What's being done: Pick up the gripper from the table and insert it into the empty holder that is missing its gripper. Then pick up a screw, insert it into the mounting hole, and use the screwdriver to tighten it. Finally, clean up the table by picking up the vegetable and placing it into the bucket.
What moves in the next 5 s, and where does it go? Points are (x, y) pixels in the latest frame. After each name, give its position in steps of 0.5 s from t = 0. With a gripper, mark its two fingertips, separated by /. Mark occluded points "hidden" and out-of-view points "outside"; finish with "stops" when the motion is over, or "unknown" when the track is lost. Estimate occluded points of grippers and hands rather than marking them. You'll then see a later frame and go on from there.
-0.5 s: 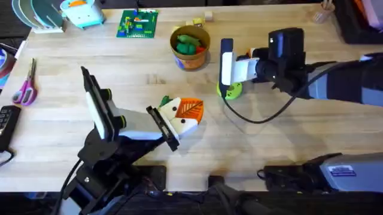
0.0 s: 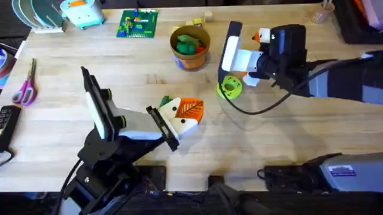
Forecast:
green toy asparagus bundle: (162, 108) (162, 108) (162, 108) hidden hidden hidden (162, 108) (162, 105) (167, 76) (179, 36) (187, 37)
left gripper: (202, 100)/(203, 102) (185, 96)/(199, 105) (168, 91)/(194, 108) (158, 90)/(188, 105) (151, 91)/(182, 102) (149, 95)/(180, 104) (146, 99)/(177, 106) (153, 101)/(170, 105) (164, 74)/(171, 77) (175, 34)/(183, 36) (183, 35)/(192, 36)
right gripper: (240, 75)/(252, 38) (239, 56)/(258, 26) (239, 38)/(264, 14) (238, 35)/(265, 12) (237, 35)/(265, 13) (237, 35)/(265, 13) (237, 35)/(265, 13) (236, 38)/(264, 15) stops

